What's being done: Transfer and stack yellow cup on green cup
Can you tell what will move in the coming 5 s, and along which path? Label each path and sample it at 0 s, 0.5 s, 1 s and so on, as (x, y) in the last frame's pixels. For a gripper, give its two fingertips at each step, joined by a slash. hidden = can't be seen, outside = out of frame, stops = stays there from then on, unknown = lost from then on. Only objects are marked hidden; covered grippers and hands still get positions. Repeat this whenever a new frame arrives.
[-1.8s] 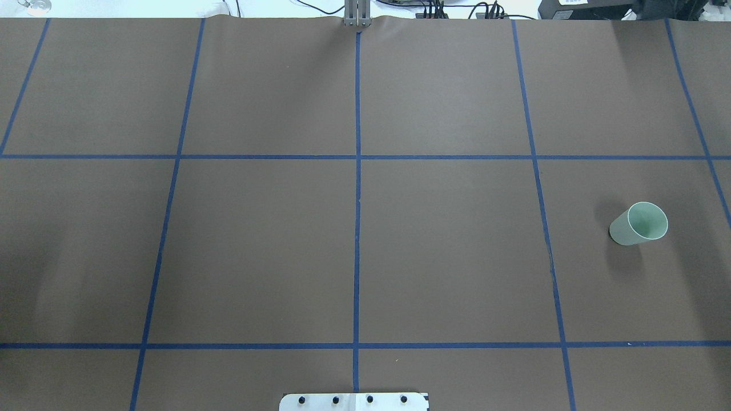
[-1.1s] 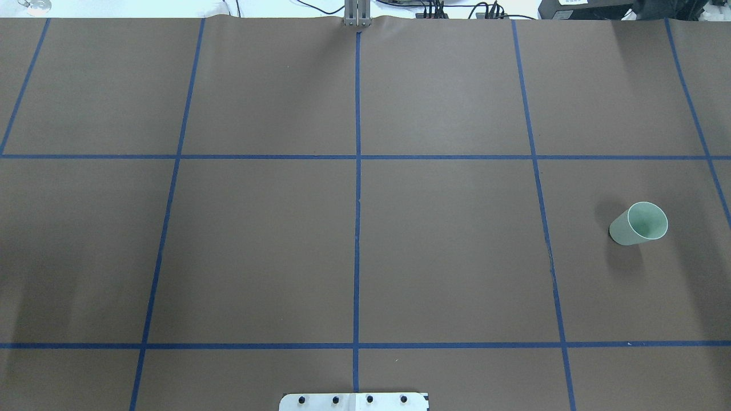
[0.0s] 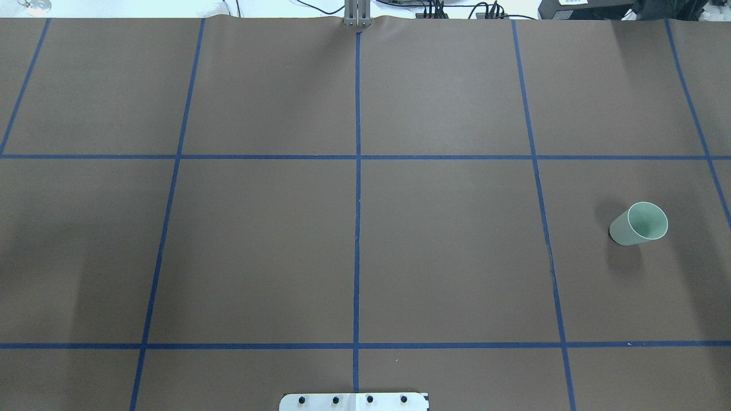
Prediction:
yellow cup: hidden hidden hidden hidden hidden hidden (0, 33) (52, 52) (147, 95) (240, 139) (290, 195)
robot's left gripper: outside outside outside outside outside outside outside/(2, 38) (45, 50)/(83, 59) (147, 86)/(178, 102) (247, 133)/(268, 159) (308, 189)/(318, 225)

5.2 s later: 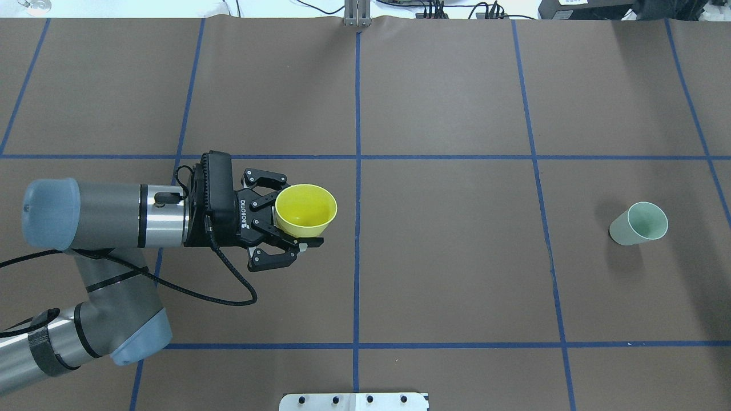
yellow cup: (305, 212) (311, 219) (315, 224) stops
robot's left gripper: (317, 201)/(323, 240) (327, 210)/(330, 251) (328, 213)/(330, 253) (330, 214)/(333, 254) (333, 212)/(336, 252) stops
robot's right gripper: outside outside (682, 115)/(713, 109) (529, 110)/(567, 115) (416, 161)/(464, 169) (344, 195)/(403, 203) (320, 209)/(379, 218) (323, 224)/(380, 230) (324, 223)/(381, 229) (319, 223)/(376, 228) (320, 224)/(373, 229)

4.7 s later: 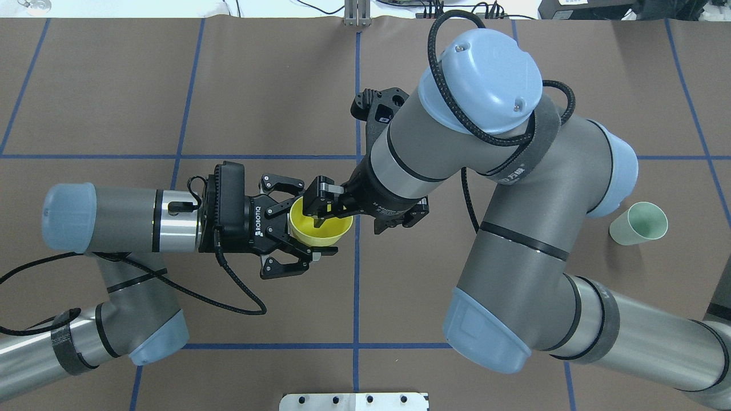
yellow cup: (320, 223) (320, 223) (320, 225) (321, 227) (322, 228) (359, 213) (399, 195) (464, 158) (531, 139) (593, 150) (640, 165)
robot's left gripper: (335, 208)/(338, 249) (335, 210)/(338, 252) (334, 212)/(336, 254) (335, 213)/(337, 255) (331, 207)/(335, 264) (328, 208)/(332, 264) (322, 202)/(328, 257) (275, 178)/(293, 223) (185, 151)/(211, 186) (89, 138)/(120, 168) outside/(33, 148)
robot's right gripper: (318, 223)/(374, 228) (322, 225)/(372, 230) (337, 230)/(351, 231) (343, 230)/(347, 231) (344, 231)/(347, 231) (365, 234)/(367, 235) (417, 201)/(419, 201) (477, 148)/(479, 149) (546, 140)/(549, 141) (620, 146)/(622, 146) (674, 159)/(676, 159)

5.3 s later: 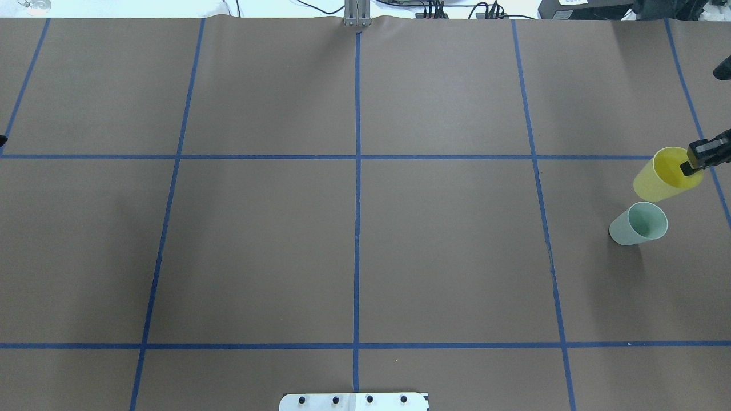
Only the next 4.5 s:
yellow cup: (667, 174) (674, 189) (676, 198) (669, 204) (654, 215) (645, 220) stops
robot's left gripper: outside/(5, 141) outside outside outside outside outside outside outside outside outside
robot's right gripper: (683, 170)/(685, 170) (691, 186)/(693, 186) (691, 195)/(693, 195) (684, 201)/(686, 200) (677, 205)/(682, 204) (665, 201)/(700, 193) (724, 170)/outside outside outside outside

